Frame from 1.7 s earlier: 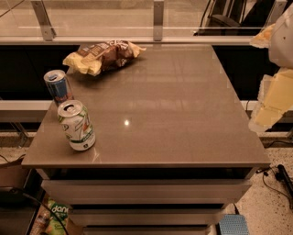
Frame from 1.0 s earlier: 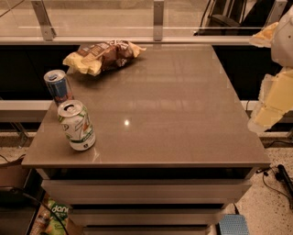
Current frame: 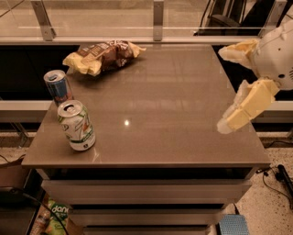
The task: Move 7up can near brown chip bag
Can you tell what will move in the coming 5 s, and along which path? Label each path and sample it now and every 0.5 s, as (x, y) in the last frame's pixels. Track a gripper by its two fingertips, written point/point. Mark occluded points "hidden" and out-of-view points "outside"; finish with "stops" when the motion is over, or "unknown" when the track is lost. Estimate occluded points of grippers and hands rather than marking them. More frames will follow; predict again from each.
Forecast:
robot gripper: (220, 52)/(221, 129) (202, 58)/(202, 132) (191, 64)/(188, 137) (183, 71)/(176, 142) (182, 72)/(174, 142) (171, 75)/(161, 144) (157, 78)/(147, 145) (144, 80)/(132, 145) (135, 82)/(119, 144) (126, 84)/(105, 145) (114, 87)/(90, 151)

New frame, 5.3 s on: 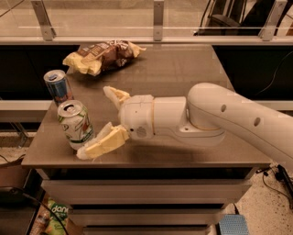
7up can: (77, 126) (77, 126) (77, 126) (75, 127) (72, 130) (71, 130) (70, 130) (75, 120) (82, 103) (95, 79) (107, 63)
robot gripper: (105, 90)/(80, 155) (94, 91)/(68, 158) (85, 91)/(60, 158) (73, 101)/(56, 143) (67, 106)/(54, 134) (66, 106)/(53, 132) (65, 106)/(53, 132) (69, 96)/(57, 121) (77, 79)/(65, 103) (91, 55)/(77, 77) (105, 39)/(90, 59)

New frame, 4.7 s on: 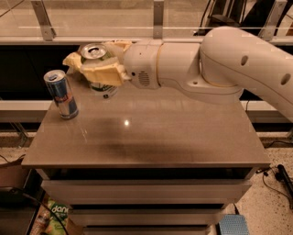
7up can: (99, 71) (111, 59) (122, 46) (126, 47) (131, 47) (134, 47) (132, 47) (130, 47) (140, 55) (148, 62) (143, 61)
robot gripper: (96, 47)/(81, 68) (109, 35)/(94, 54) (122, 23)/(106, 40) (127, 25)/(111, 40) (131, 26)/(117, 40) (135, 28)/(121, 40) (133, 27)/(120, 40) (132, 27)/(117, 40) (131, 27)/(114, 42) (130, 28)/(113, 43) (138, 24)/(107, 49)

